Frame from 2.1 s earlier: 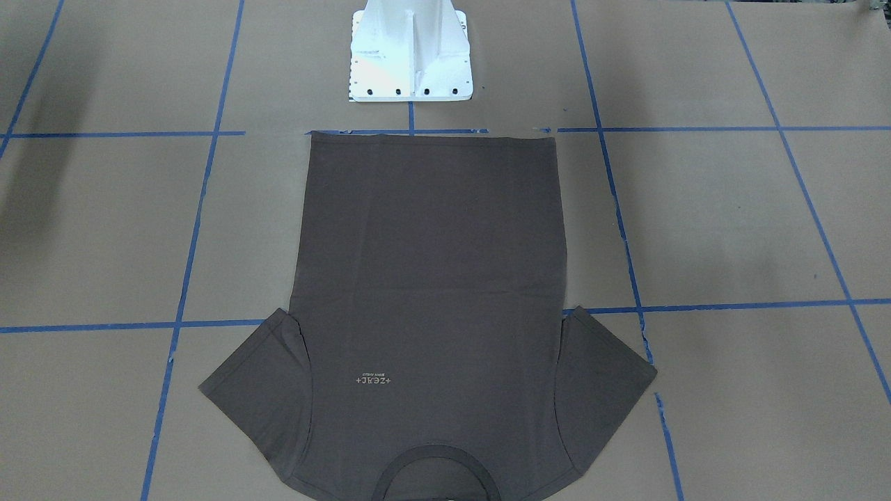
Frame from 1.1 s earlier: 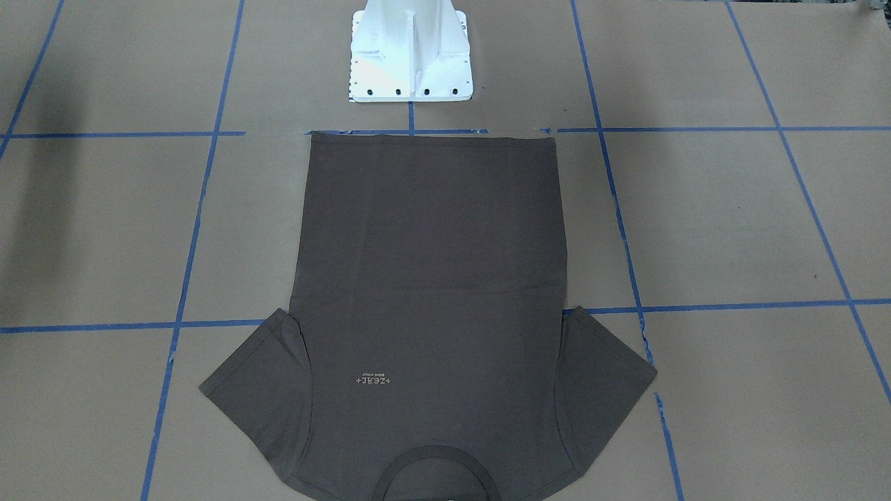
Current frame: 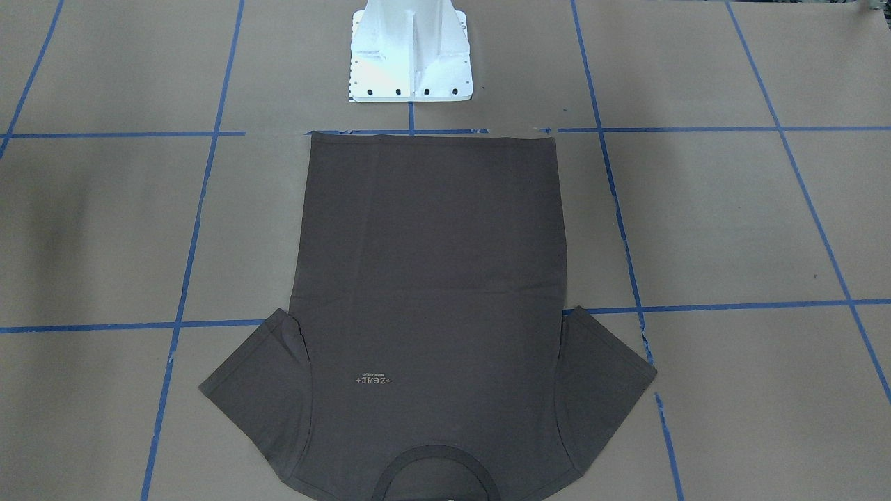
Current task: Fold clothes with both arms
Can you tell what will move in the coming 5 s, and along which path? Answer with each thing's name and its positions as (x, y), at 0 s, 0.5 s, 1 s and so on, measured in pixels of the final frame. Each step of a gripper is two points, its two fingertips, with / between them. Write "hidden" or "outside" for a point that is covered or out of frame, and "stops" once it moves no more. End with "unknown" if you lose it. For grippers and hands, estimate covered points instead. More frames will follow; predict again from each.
robot's right gripper: outside (57, 313)/outside (176, 353)/(125, 361) (207, 379)/(165, 385) (220, 385)/(182, 389) (225, 384)/(189, 388) (225, 386)/(192, 390) (225, 388)/(192, 392) (223, 389)/(193, 392) (220, 391)/(197, 393) (217, 395)/(214, 395)

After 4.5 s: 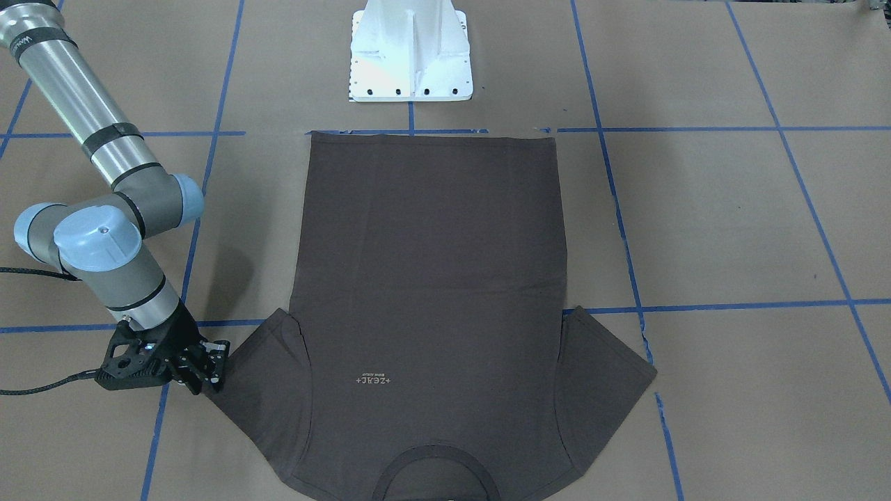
robot's left gripper: outside outside outside outside outside outside (844, 241)/(775, 221) (760, 288)/(717, 280) (705, 353)/(675, 350) (682, 377)/(655, 374) (676, 375)/(652, 373)
robot's right gripper: (220, 391)/(197, 393) (218, 395)/(216, 395) (266, 394)/(265, 394) (341, 377)/(340, 376) (355, 377)/(326, 375) (300, 384)/(233, 389) (162, 376)/(85, 392) (26, 344)/outside outside stops

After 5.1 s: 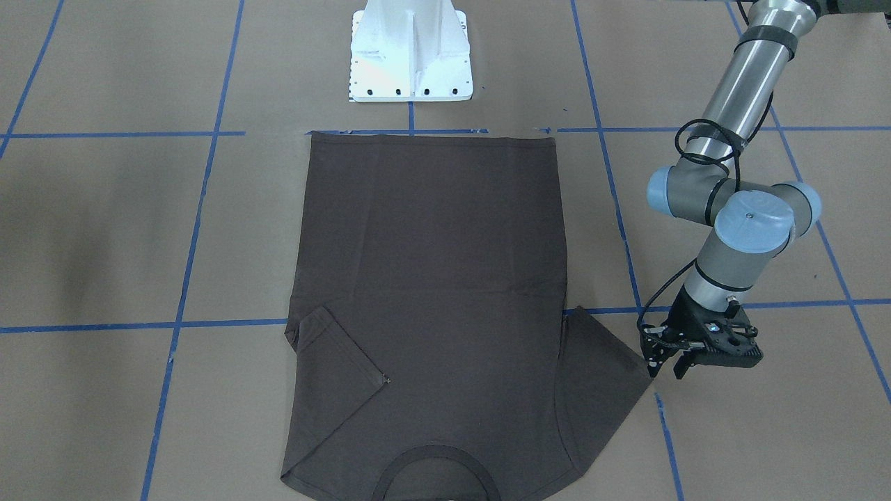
robot's left gripper: (675, 375)/(651, 373) (667, 372)/(645, 371) (663, 374)/(642, 372) (658, 378)/(638, 377) (657, 379)/(640, 378) (644, 379)/(640, 379) (602, 376)/(601, 376) (529, 362)/(527, 362) (514, 355)/(500, 355) (533, 327)/(479, 322) (547, 258)/(496, 247)
robot's right gripper: outside outside outside outside outside outside outside outside outside (16, 302)/outside (152, 208)/(92, 222)

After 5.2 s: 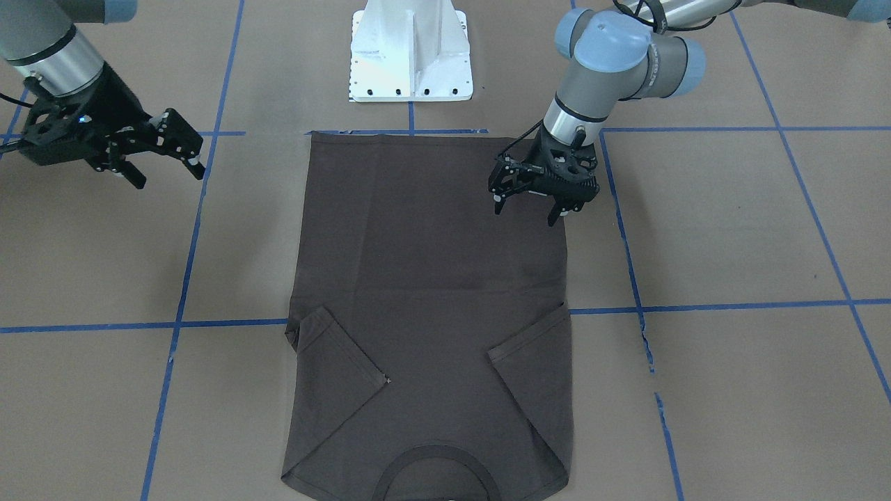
robot's left gripper: (547, 226)/(498, 214) (552, 173)/(508, 164) (545, 149)/(520, 148) (556, 144)/(534, 144) (553, 137)/(532, 138) (543, 137)/(542, 137) (559, 132)/(539, 133) (557, 131)/(536, 132) stops
robot's right gripper: (199, 178)/(144, 187) (263, 140)/(220, 143) (285, 121)/(247, 122) (288, 118)/(250, 120) stops

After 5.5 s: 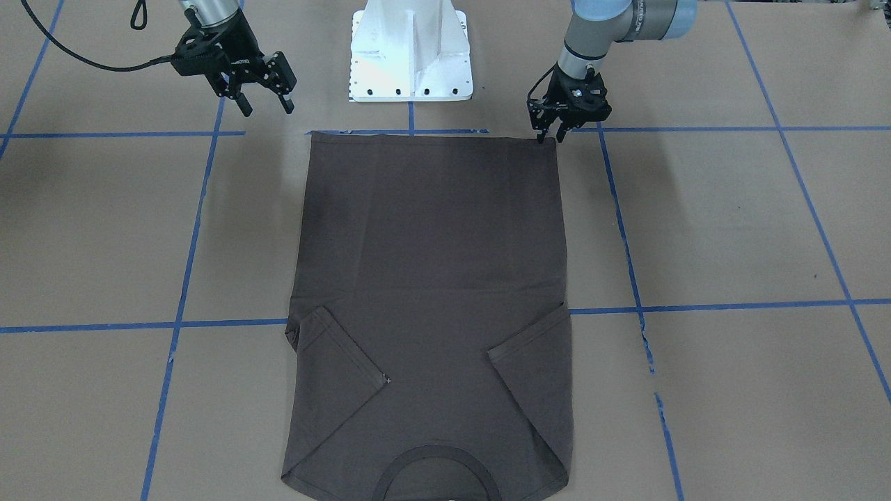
robot's left gripper: (557, 143)/(538, 143) (554, 146)/(537, 146) (545, 147)/(537, 148) (539, 145)/(539, 145) (533, 136)/(532, 136) stops
robot's right gripper: (291, 114)/(252, 117) (291, 114)/(252, 116) (291, 112)/(252, 115) (295, 111)/(258, 112) (325, 116)/(297, 111) (334, 128)/(307, 122) (329, 138)/(304, 132) (327, 141)/(304, 136) stops

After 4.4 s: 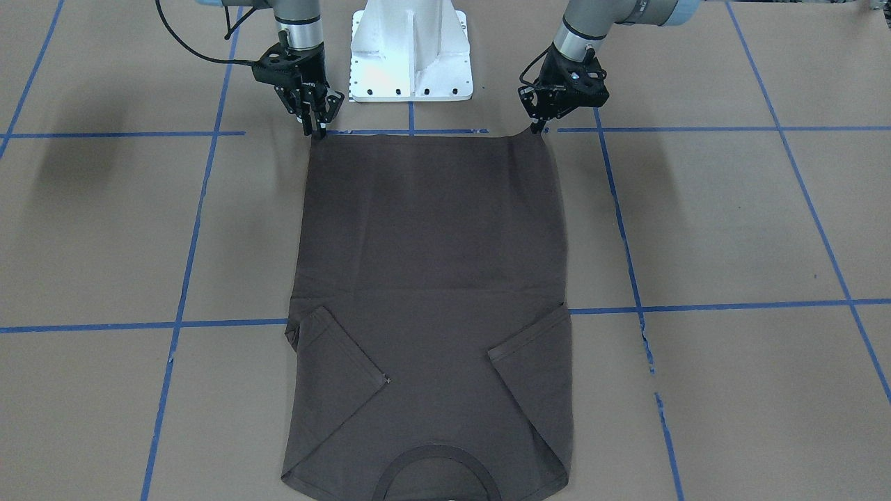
dark brown T-shirt: (430, 323) (430, 323) (430, 323) (430, 323) (419, 274) (408, 227) (408, 237) (408, 250) (411, 285) stops
robot's left gripper: (534, 134)/(533, 134) (534, 133)/(533, 133) (533, 132)/(533, 132) (532, 131)/(531, 131) (525, 115)/(525, 115) (530, 42)/(529, 42) (521, 48)/(520, 48) (535, 143)/(534, 143) (564, 231)/(563, 231) (549, 300)/(548, 300) (537, 329)/(536, 329)
robot's right gripper: (323, 140)/(310, 137) (323, 140)/(311, 137) (322, 140)/(310, 138) (313, 142)/(312, 142) (298, 117)/(297, 117) (271, 35)/(270, 35) (263, 43)/(262, 43) (256, 114)/(256, 114) (261, 215)/(260, 215) (265, 276)/(264, 276) (257, 308)/(256, 308)

